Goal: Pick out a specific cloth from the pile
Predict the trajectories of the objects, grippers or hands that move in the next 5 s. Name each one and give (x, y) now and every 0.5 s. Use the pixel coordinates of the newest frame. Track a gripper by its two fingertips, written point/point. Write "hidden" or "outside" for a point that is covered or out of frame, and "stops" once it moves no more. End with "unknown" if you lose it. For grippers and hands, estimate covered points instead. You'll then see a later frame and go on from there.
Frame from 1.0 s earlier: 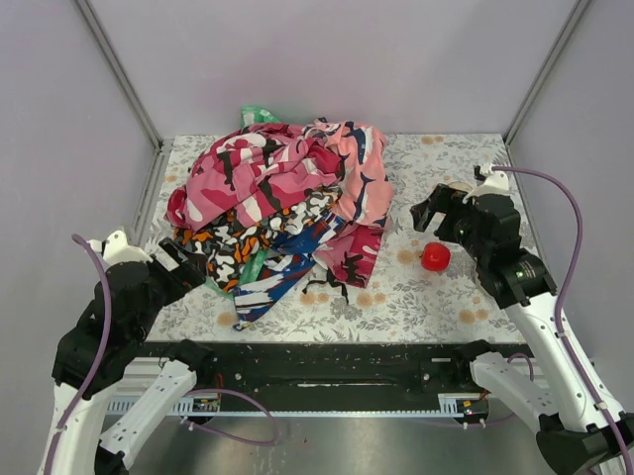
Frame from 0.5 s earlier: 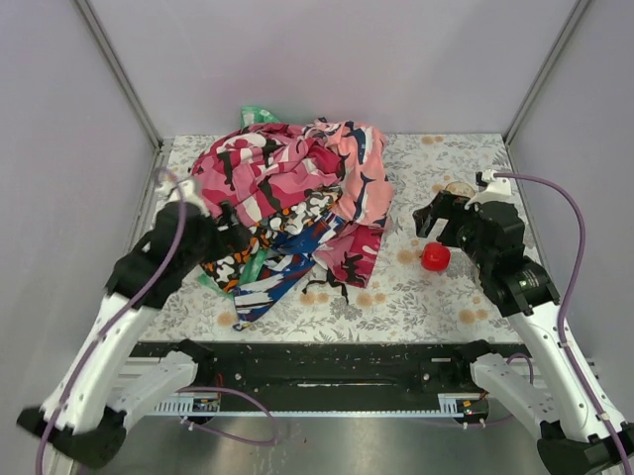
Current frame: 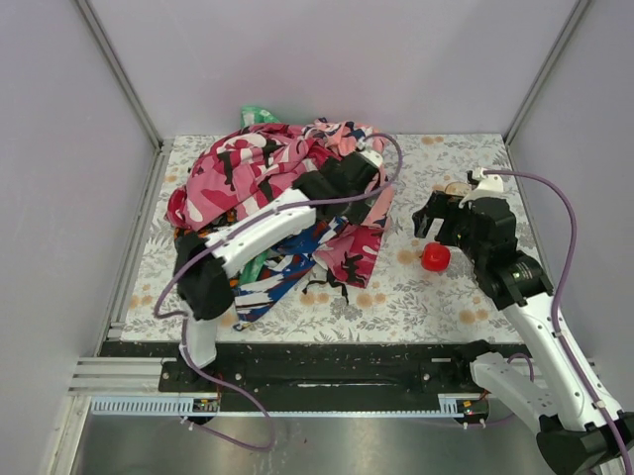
purple cloth: hidden hidden hidden (282, 166) (268, 166) (267, 166) (256, 170) (250, 172) (256, 156) (301, 99) (381, 101)
pink camouflage cloth: (272, 188) (270, 186) (256, 180) (209, 159) (200, 166) (200, 166) (199, 166) (198, 166) (200, 167) (208, 175) (213, 190)
salmon shark-print cloth: (359, 170) (354, 158) (325, 138) (235, 92) (210, 110) (206, 114) (205, 115) (204, 117) (202, 120) (195, 125) (192, 132)
orange, black and white camouflage cloth: (248, 236) (233, 241) (208, 237) (164, 184) (176, 225) (176, 228) (175, 229) (174, 230) (171, 231) (165, 232) (158, 218)
blue, white and red patterned cloth: (282, 265) (281, 269) (274, 263) (244, 243) (238, 243) stops
green cloth: (248, 203) (244, 203) (229, 199) (224, 246) stops
left gripper: (371, 206)/(353, 222) (378, 216)/(361, 230) (348, 175)/(333, 189) (232, 118)/(218, 124) (197, 150)/(185, 162) (194, 163)/(182, 176) (193, 163)/(181, 176) (194, 163)/(181, 177) (192, 151)/(187, 172) (203, 116)/(228, 152) (296, 128)/(314, 163)
right gripper: (418, 234)/(440, 242) (418, 237)/(440, 245) (418, 237)/(440, 245) (397, 224)/(420, 232) (324, 163)/(348, 171) (313, 160)/(335, 172) (289, 164)/(307, 180) (280, 168)/(292, 182) (290, 143)/(296, 153) (332, 37)/(340, 57) (410, 15)/(416, 24)

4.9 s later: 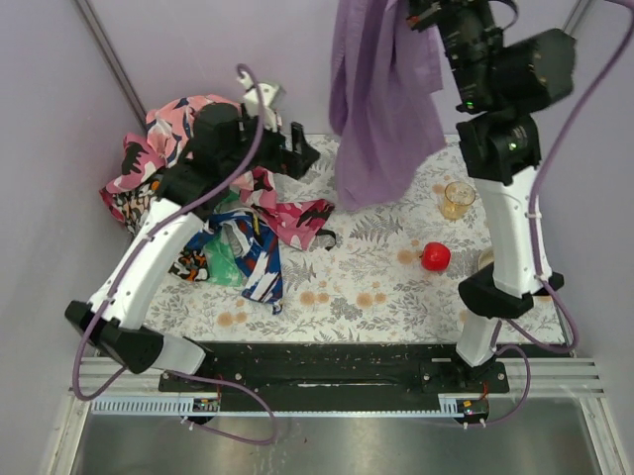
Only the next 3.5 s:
purple cloth: (384, 99) (369, 108) (353, 116) (378, 120) (401, 138) (384, 190) (384, 202) (384, 200)
salmon shark-print cloth: (190, 131) (197, 135) (204, 139) (206, 141) stops
red apple: (435, 256) hidden hidden hidden (498, 347) (498, 347) (492, 346) (492, 346)
left gripper: (296, 125)/(316, 158) (295, 139)/(305, 178) (294, 154)/(294, 197) (295, 158)/(293, 202) (295, 161)/(294, 205) (281, 173)/(285, 216) (255, 192)/(264, 232) (225, 226)/(246, 258)
right gripper: (410, 16)/(416, 26) (409, 11)/(414, 20) (408, 5)/(413, 14) outside (426, 33)/(433, 43) (392, 148)/(411, 160) (412, 175)/(435, 188) (432, 246)/(454, 260)

